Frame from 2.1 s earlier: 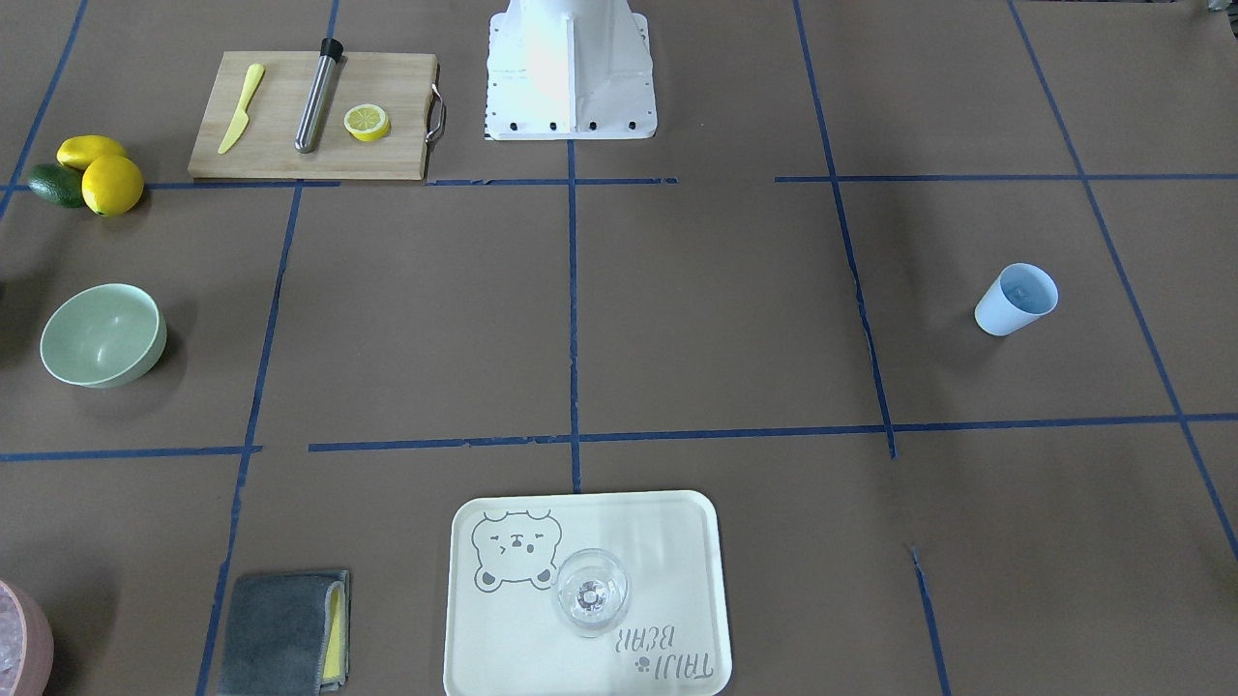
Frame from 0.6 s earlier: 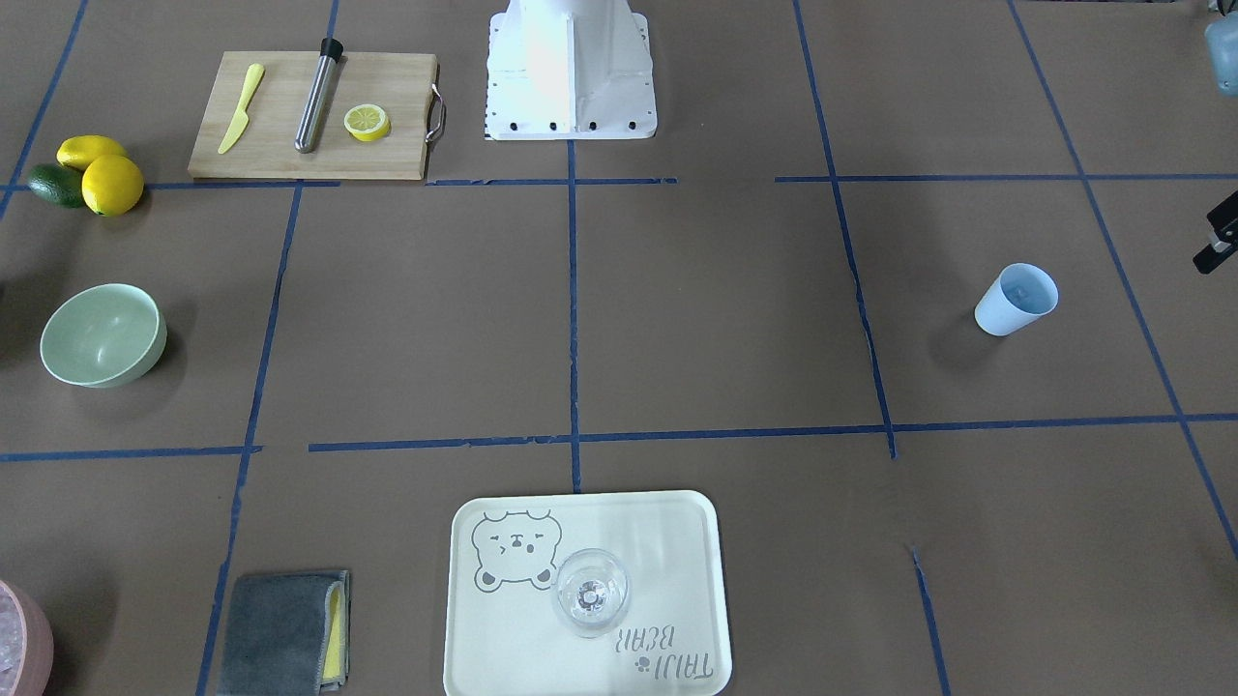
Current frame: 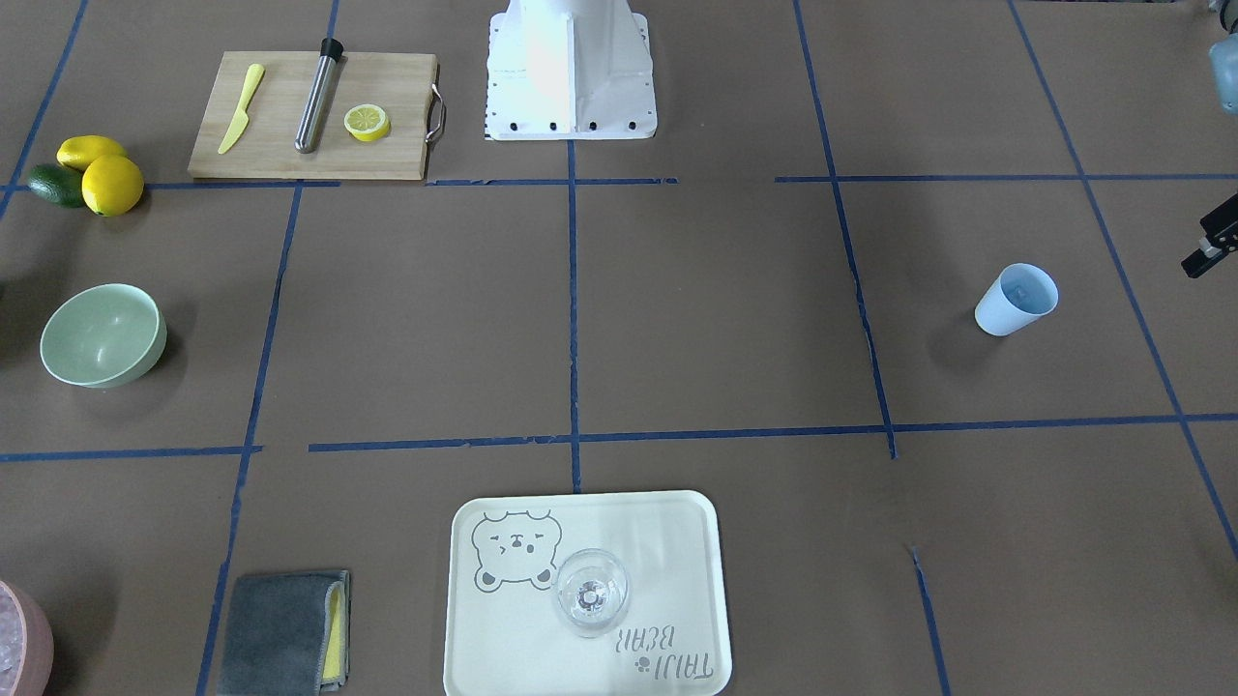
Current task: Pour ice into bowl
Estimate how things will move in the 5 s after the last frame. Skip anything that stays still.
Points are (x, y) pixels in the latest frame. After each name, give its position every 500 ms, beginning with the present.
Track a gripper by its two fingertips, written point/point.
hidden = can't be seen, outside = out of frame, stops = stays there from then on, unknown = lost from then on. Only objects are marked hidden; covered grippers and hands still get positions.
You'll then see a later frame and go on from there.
green bowl: (103, 334) (103, 334) (103, 334) (103, 334) (103, 334) (103, 334) (118, 328) (140, 318) (161, 309) (237, 301) (340, 294)
robot's left gripper: outside/(1190, 270) outside/(1188, 243) (1156, 243)/(1089, 228) (1111, 237)/(1043, 228) (1111, 235)/(1043, 230) (1100, 238)/(1032, 235) (1102, 238)/(1033, 236) (1102, 238)/(1032, 235) (1091, 238)/(1021, 234) (1072, 245)/(1005, 243) (1056, 265)/(992, 265)
robot's right gripper: outside outside outside outside outside (39, 323)/outside (89, 330)/(27, 327) (85, 333)/(61, 332) (113, 313)/(110, 313) (187, 312)/(185, 312) (308, 297)/(305, 296)

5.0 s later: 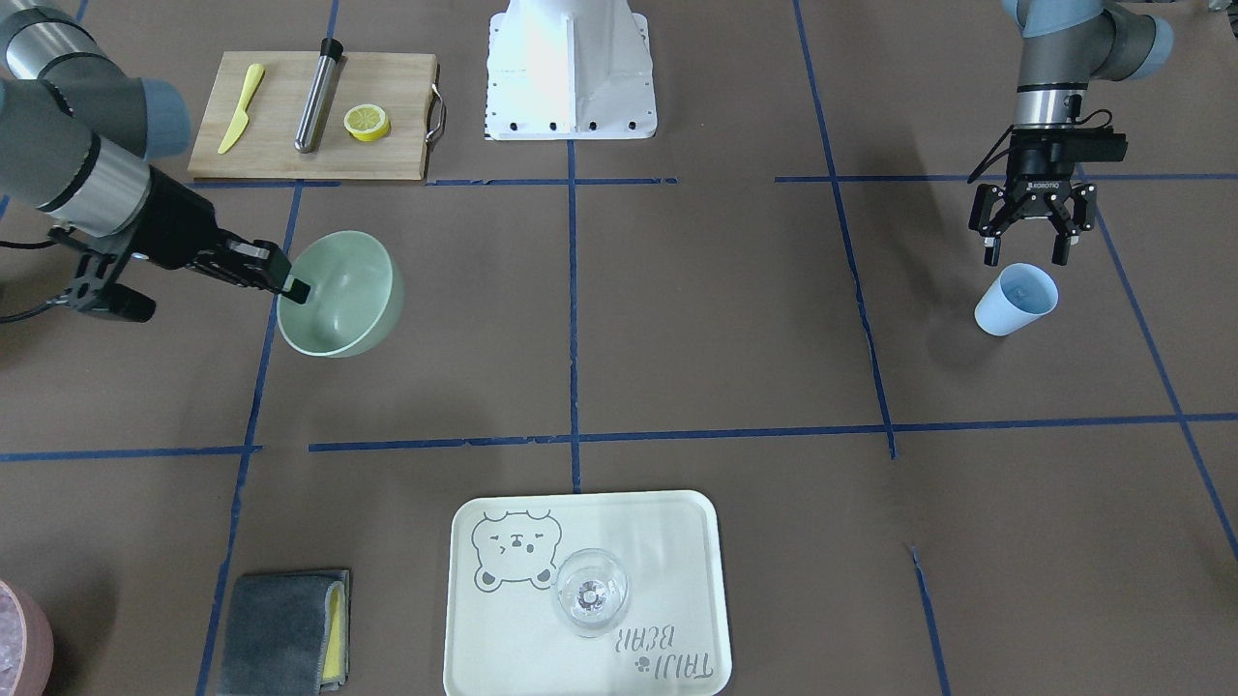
green bowl: (340, 294) (478, 266) (587, 247) (633, 249) (661, 266) (689, 283) (704, 292) stops
light blue cup: (1016, 300) (1016, 300) (1016, 300) (1017, 299) (1012, 295) (1008, 290) (988, 283) (960, 276) (944, 274) (891, 264) (839, 254)
robot's left gripper: (1056, 265)/(992, 265) (1042, 288)/(978, 290) (1038, 307)/(975, 311) (1049, 312)/(989, 318) (1030, 319)/(984, 319) (1028, 312)/(979, 308) (1011, 307)/(962, 300) (974, 297)/(923, 284) (965, 299)/(909, 294) (907, 275)/(851, 277) (872, 259)/(819, 269)
robot's right gripper: (308, 297)/(305, 296) (472, 265)/(469, 265) (545, 243)/(541, 243) (586, 247)/(583, 247) (604, 244)/(601, 244) (644, 268)/(641, 268) (682, 280)/(647, 279) (601, 268)/(535, 267) (491, 264)/(425, 268) (452, 258)/(386, 264) (445, 258)/(379, 264)

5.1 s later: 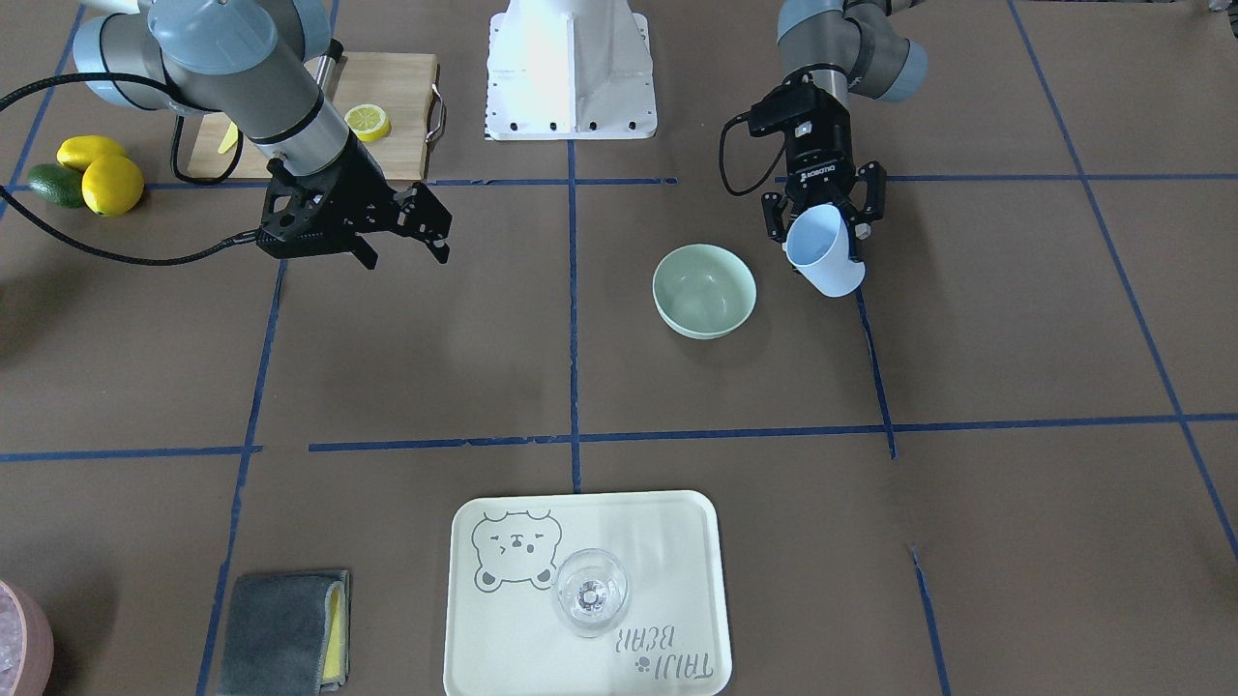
light blue cup: (824, 251) (812, 256) (807, 258) (813, 254) (816, 251) (816, 250) (819, 245) (825, 236) (832, 226) (845, 222) (869, 226)
robot's left gripper: (853, 261)/(803, 272) (823, 264)/(787, 281) (822, 262)/(801, 283) (821, 253)/(817, 277) (819, 252)/(822, 276) (818, 252)/(822, 275) (818, 248)/(821, 272) (820, 240)/(819, 263) (832, 226)/(824, 242) (855, 236)/(833, 241) (894, 241)/(849, 243)
robot's right gripper: (444, 258)/(378, 264) (444, 258)/(378, 263) (445, 258)/(379, 264) (445, 260)/(379, 265) (447, 260)/(381, 265) (448, 259)/(383, 265) (449, 259)/(383, 265) (451, 258)/(385, 264) (457, 256)/(391, 261) (481, 247)/(416, 253) (527, 241)/(462, 246)

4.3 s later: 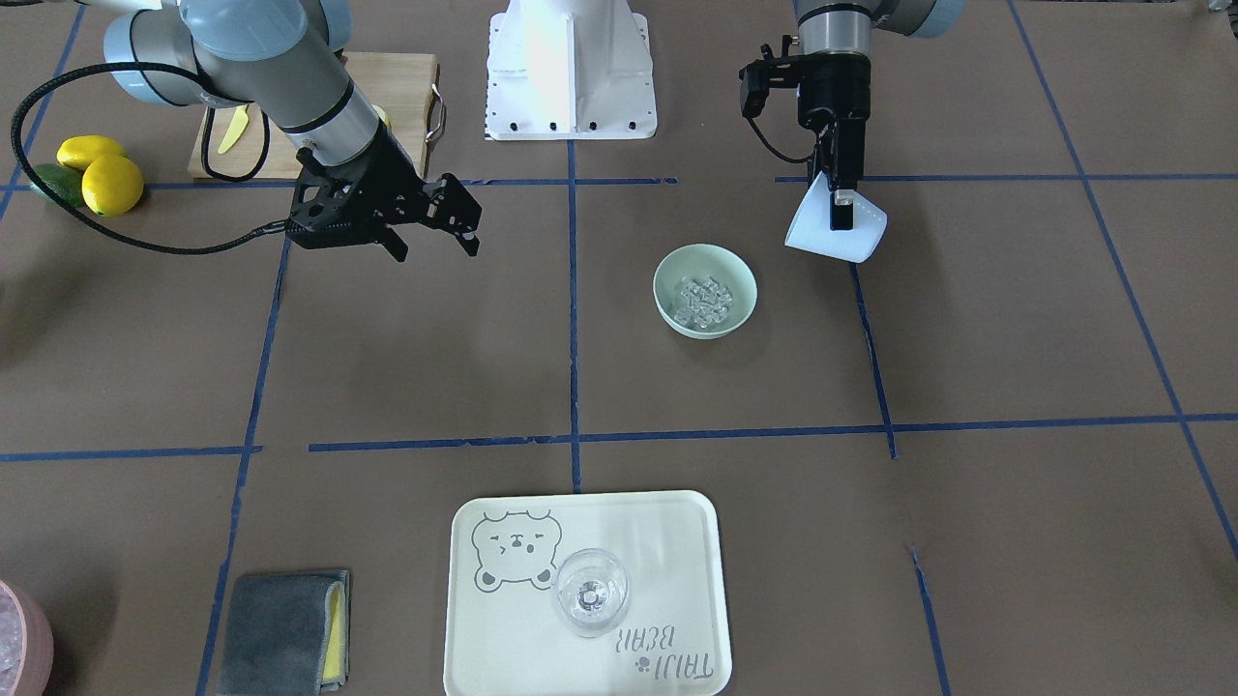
green bowl: (704, 292) (704, 292) (704, 292) (704, 292) (704, 292) (704, 292) (708, 291) (712, 289) (715, 288) (666, 287) (614, 287)
light blue cup: (836, 220) (860, 224) (883, 229) (897, 235) (948, 260) (1002, 286) (1029, 291) (1056, 296) (1084, 301) (1069, 300) (1053, 299)
clear ice cubes: (702, 302) (702, 302) (702, 302) (702, 302) (702, 302) (702, 302) (707, 300) (711, 299) (715, 298) (670, 297) (622, 296)
robot's left gripper: (841, 230)/(828, 240) (880, 238)/(841, 239) (917, 248)/(863, 251) (929, 257)/(871, 257) (991, 284)/(931, 290) (1028, 302)/(970, 309) (1050, 300)/(999, 301) (1066, 308)/(1020, 309) (1101, 316)/(1058, 320) (1107, 319)/(1066, 326) (1073, 313)/(1032, 319)
robot's right gripper: (473, 251)/(407, 257) (507, 242)/(442, 248) (550, 241)/(486, 246) (562, 235)/(499, 241) (600, 243)/(536, 248) (671, 277)/(606, 278) (688, 290)/(626, 288) (677, 290)/(643, 289) (666, 291)/(663, 291) (657, 286)/(654, 286) (563, 285)/(560, 285)

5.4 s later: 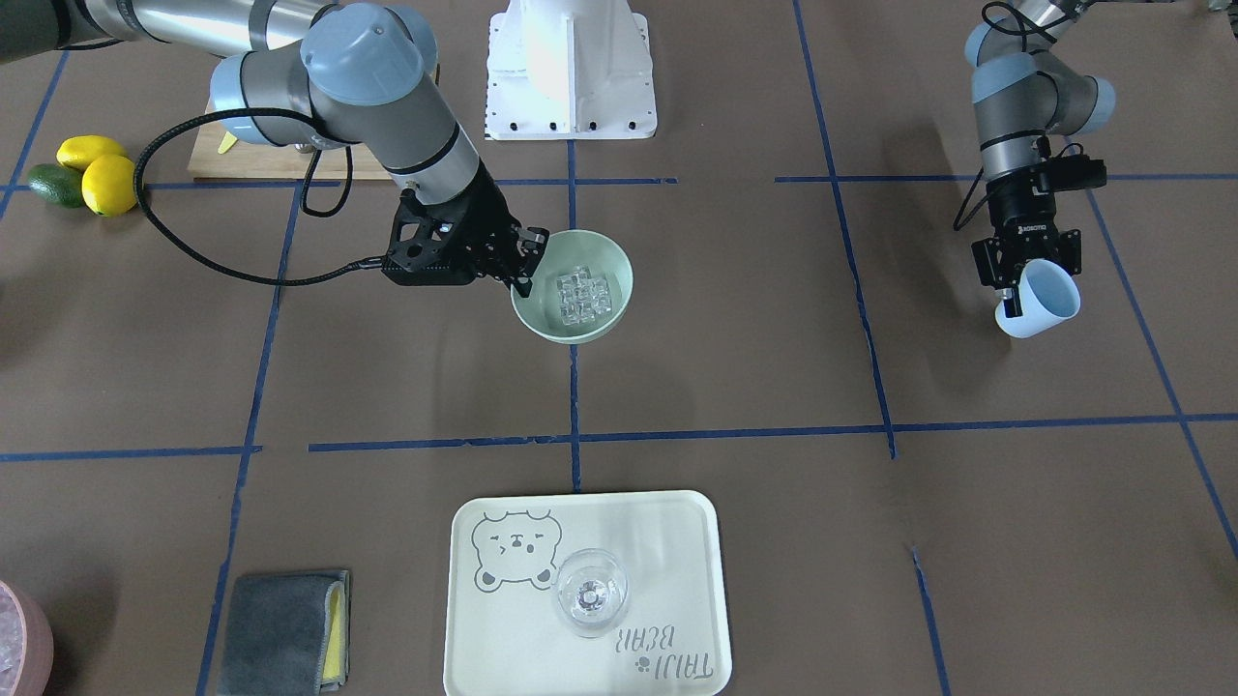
green bowl: (571, 286) (537, 284) (504, 282) (470, 280) (407, 282) (272, 285) (170, 291) (128, 303) (116, 307) stops
clear ice cubes: (582, 296) (549, 294) (515, 292) (482, 290) (421, 292) (291, 293) (192, 299) (149, 311) (138, 314) stops
robot's left gripper: (1058, 312)/(1017, 317) (1054, 311)/(1012, 316) (1061, 304)/(1002, 312) (1067, 299)/(1005, 306) (1071, 286)/(1005, 291) (1125, 282)/(1045, 288) (1203, 290)/(1107, 294) (1223, 297)/(1123, 299) (1224, 300)/(1125, 299) outside/(1192, 298) outside/(1221, 268)
robot's right gripper: (526, 291)/(523, 291) (508, 292)/(505, 292) (486, 293)/(483, 293) (427, 286)/(424, 287) (373, 287)/(370, 287) (231, 291)/(228, 291) (111, 290)/(107, 290) (82, 309)/(79, 309) (52, 316)/(10, 316) outside outside

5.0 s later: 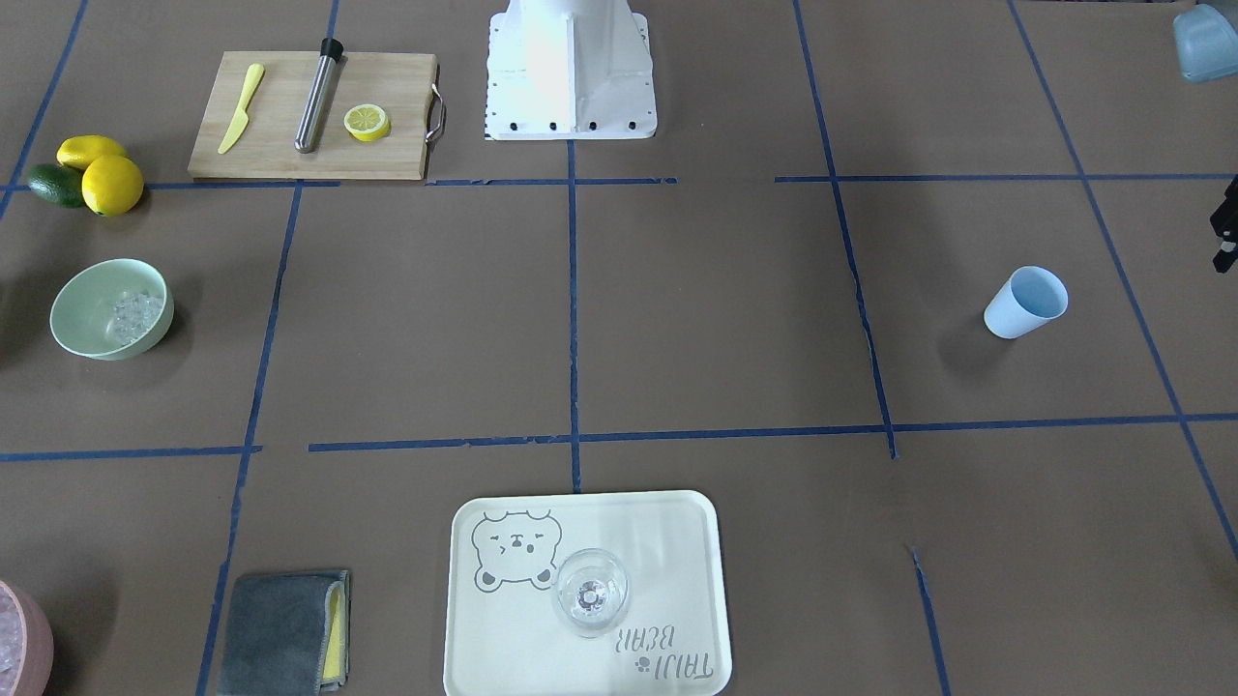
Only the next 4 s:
robot's left gripper: outside/(1221, 268) outside/(1220, 231) outside outside outside outside outside stops

